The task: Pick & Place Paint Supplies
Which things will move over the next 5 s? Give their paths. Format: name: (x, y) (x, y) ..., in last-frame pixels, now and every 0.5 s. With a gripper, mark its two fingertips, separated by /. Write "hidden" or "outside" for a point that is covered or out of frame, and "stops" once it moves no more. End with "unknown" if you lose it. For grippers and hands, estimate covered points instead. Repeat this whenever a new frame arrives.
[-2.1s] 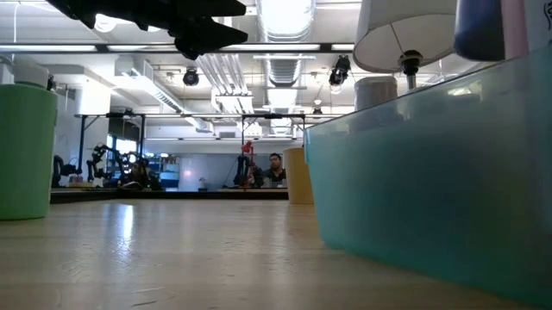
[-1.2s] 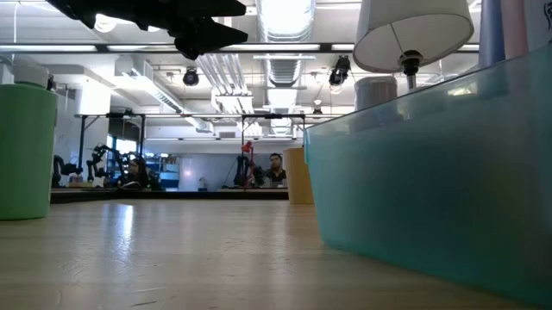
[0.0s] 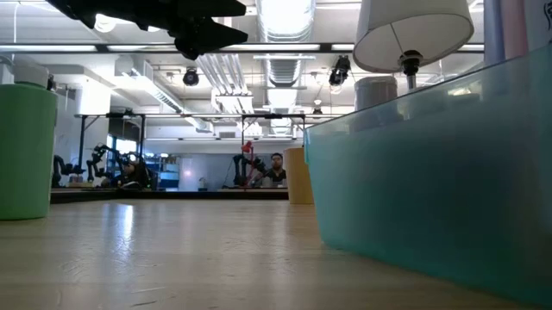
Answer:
green paint bottle: (22, 145) (22, 145) (22, 145) (22, 145) (22, 145) (22, 145) (22, 145) (21, 145) (18, 144) (15, 143) (9, 142)
blue paint bottle: (517, 105) (514, 109) (510, 113) (507, 116) stops
robot's left gripper: (245, 36)/(244, 9) (245, 36)/(244, 8) (245, 36)/(244, 9) (245, 37)/(243, 10) (241, 49)/(238, 24) (197, 75)/(193, 59) (153, 75)/(150, 60) (105, 96)/(102, 88) (73, 104)/(68, 96) (52, 128)/(47, 123) (45, 132)/(39, 126)
robot's right gripper: outside outside/(513, 1) outside/(506, 2) outside outside outside outside outside stops

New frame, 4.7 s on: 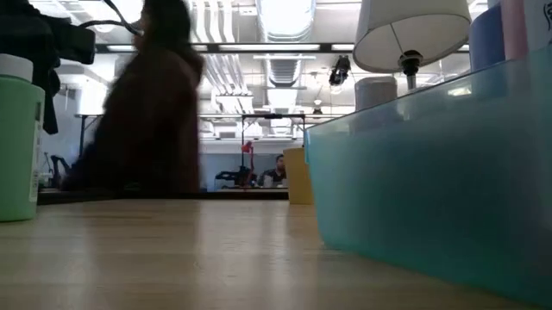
green paint bottle: (14, 142) (6, 141) (18, 140) (30, 139) (33, 139) (33, 139) (33, 139) (33, 139) (35, 140) (41, 141) (52, 127)
robot's left gripper: (48, 132)/(43, 126) (42, 132)/(26, 126) (61, 123)/(45, 118) (71, 105)/(58, 101) (21, 93)/outside outside outside (12, 181)/outside (48, 160)/(0, 156) (66, 153)/(36, 149) (66, 146)/(42, 139)

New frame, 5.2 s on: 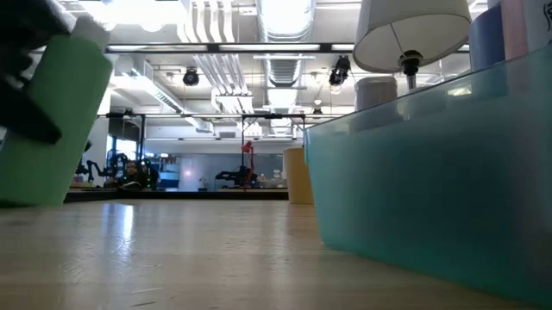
green paint bottle: (59, 118) (98, 57) (134, 7) (184, 9) (232, 12) (253, 11) (264, 8) (268, 9) (268, 10) (292, 10) hidden
robot's left gripper: (76, 135)/(47, 122) (143, 32)/(112, 6) outside (213, 9)/outside (255, 2)/outside (273, 11)/outside (286, 3)/outside (289, 3)/outside (289, 4)/outside (264, 22)/outside (229, 14)/outside

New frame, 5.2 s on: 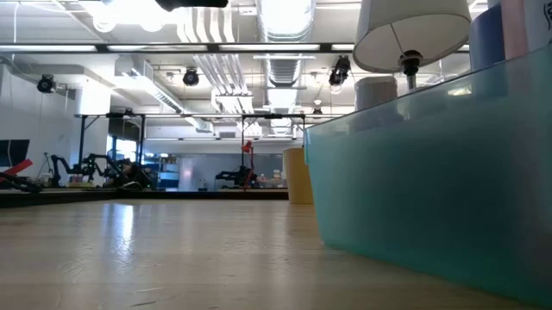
green paint bottle: hidden (405, 4) (412, 69) (436, 103) (434, 112) (431, 114) (428, 116) (430, 116) (437, 117) stops
robot's right gripper: outside outside outside outside outside outside outside/(396, 1) outside/(399, 1) outside/(410, 1) outside outside

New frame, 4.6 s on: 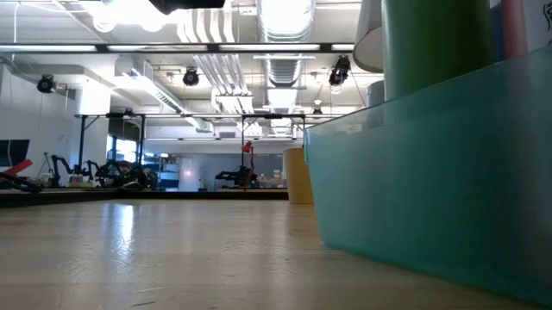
robot's left gripper: (222, 2)/outside (222, 3)/outside (222, 3)/outside (221, 4)/outside (221, 4)/outside (222, 3)/outside (221, 5)/outside (211, 7)/outside (171, 32)/(164, 15) (151, 76)/(145, 69) (148, 91)/(141, 88)
robot's right gripper: outside outside outside (419, 7)/(419, 7) (455, 5)/(455, 5) (444, 37)/(443, 37) (444, 70)/(444, 70) stops

